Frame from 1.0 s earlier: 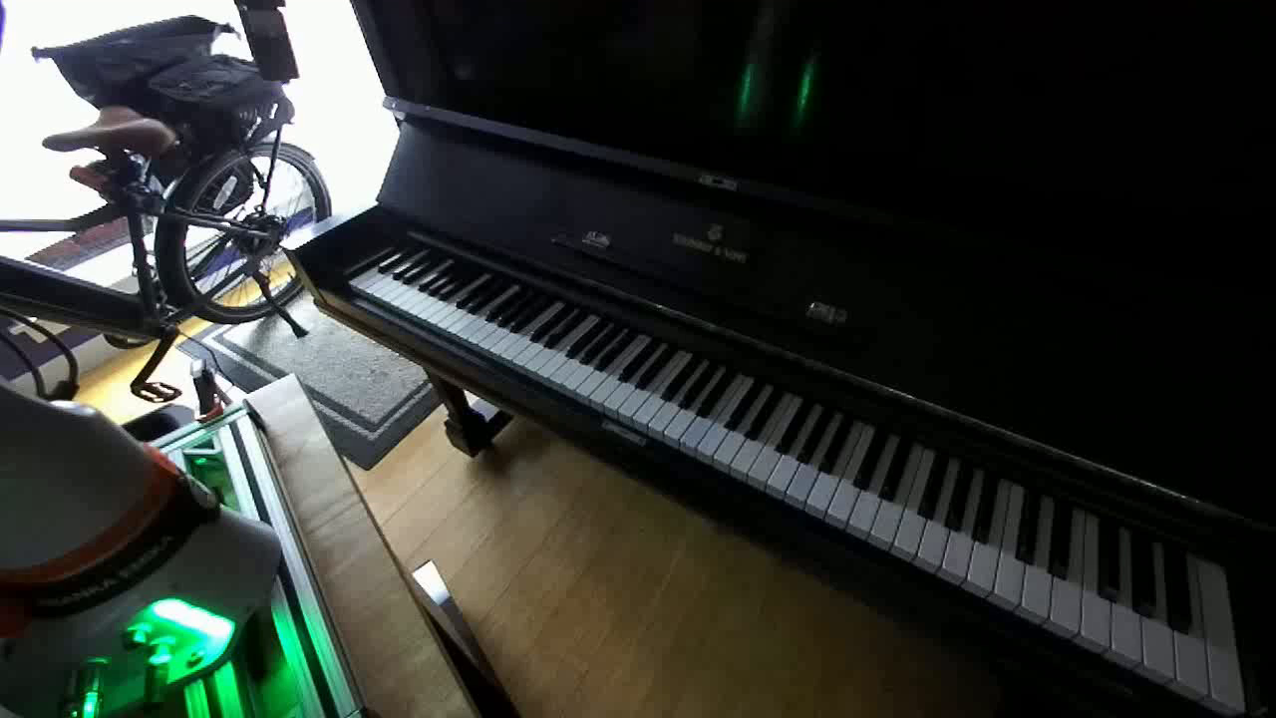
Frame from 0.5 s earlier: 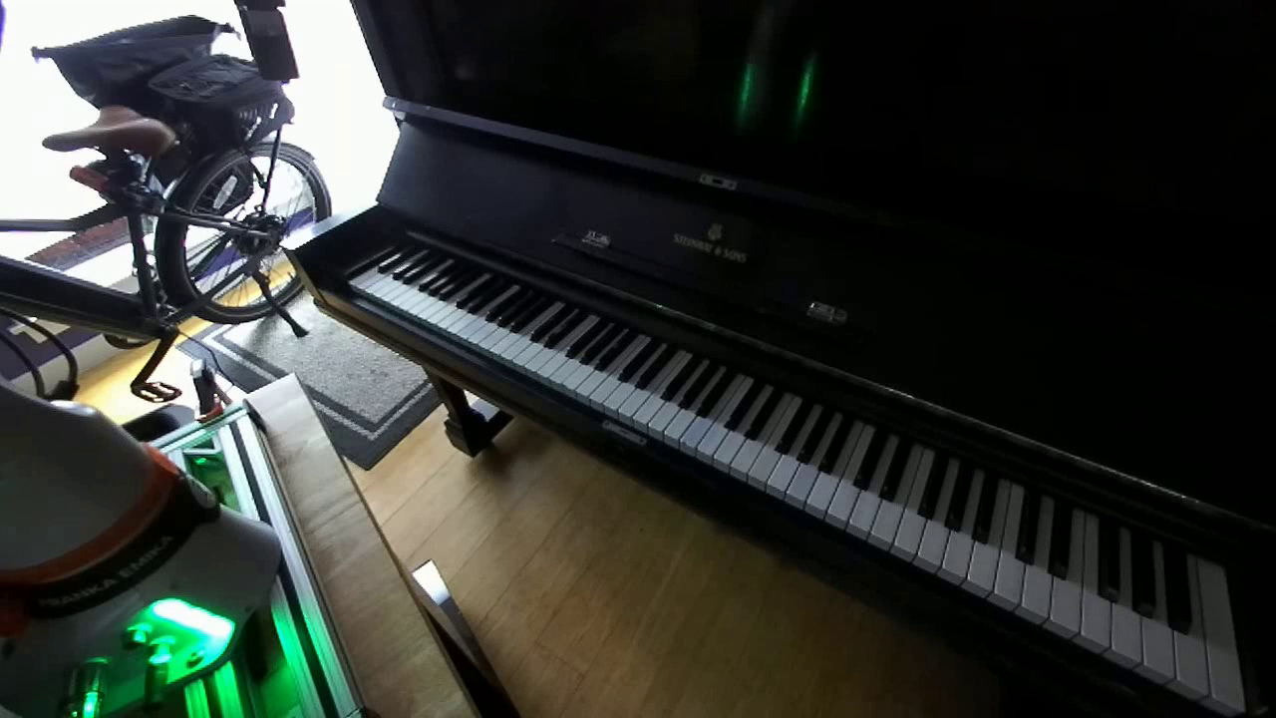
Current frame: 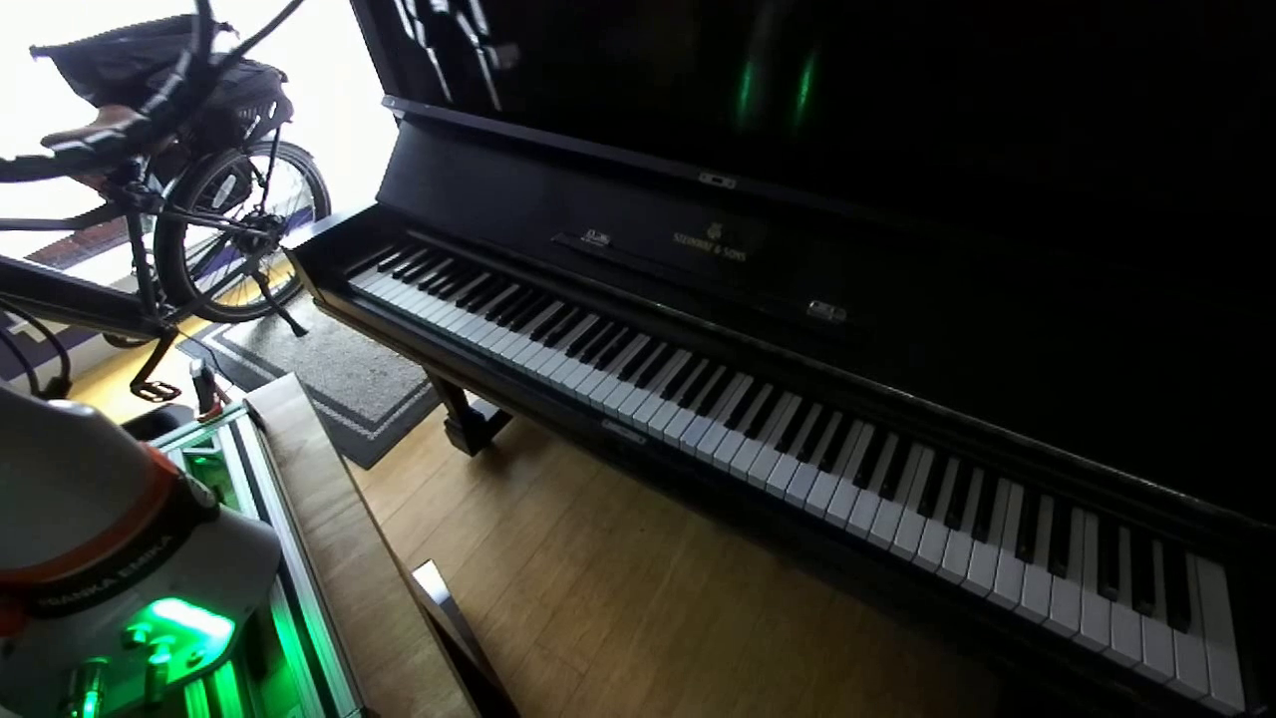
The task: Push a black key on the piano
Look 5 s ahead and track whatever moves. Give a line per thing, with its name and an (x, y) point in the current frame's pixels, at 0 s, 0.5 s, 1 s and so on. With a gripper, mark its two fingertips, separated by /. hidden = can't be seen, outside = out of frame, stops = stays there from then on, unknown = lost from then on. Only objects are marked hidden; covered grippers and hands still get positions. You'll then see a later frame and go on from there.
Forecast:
gripper: (522, 112)/(472, 105) (630, 200)/(570, 175) (627, 231)/(567, 199) (665, 334)/(605, 299) (674, 375)/(634, 349) (683, 376)/(677, 372) (697, 382)/(697, 382) (696, 381)/(696, 381) (698, 388)/(697, 388) (701, 386)/(701, 386) (711, 364)/(699, 357)

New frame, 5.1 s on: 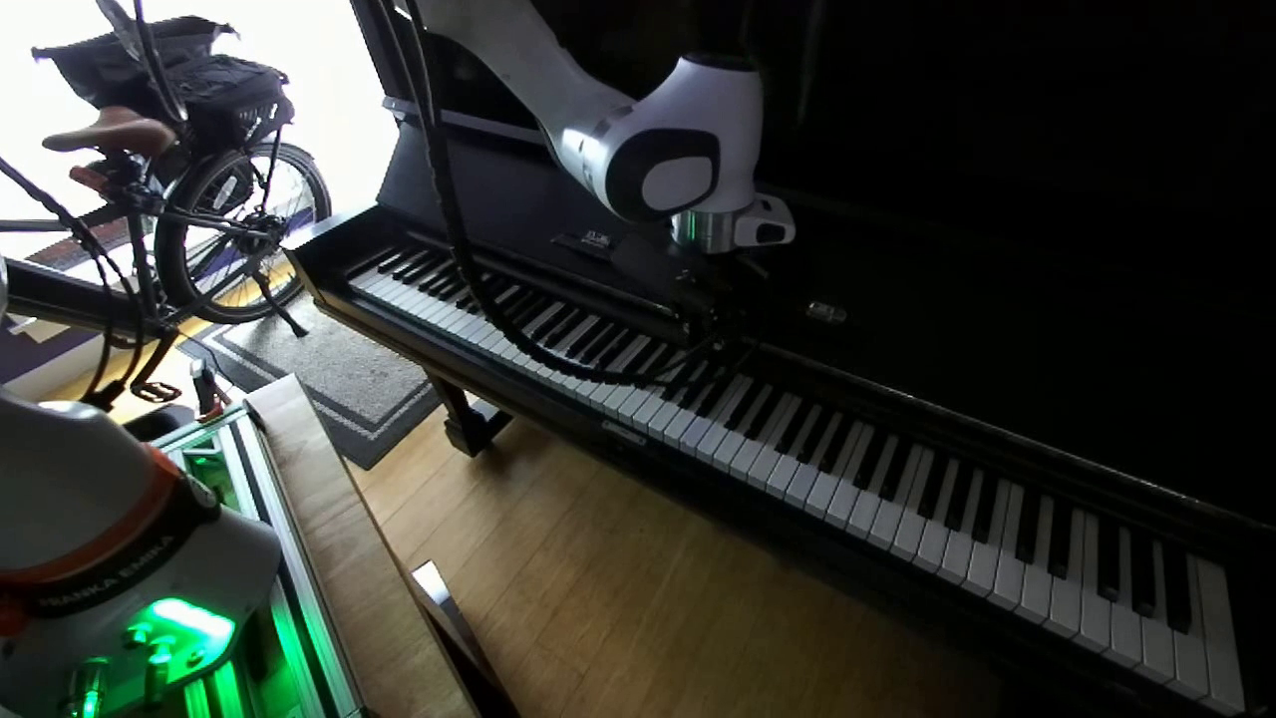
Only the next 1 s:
gripper: (713, 361)/(696, 351) (693, 316)/(645, 291) (671, 266)/(611, 237)

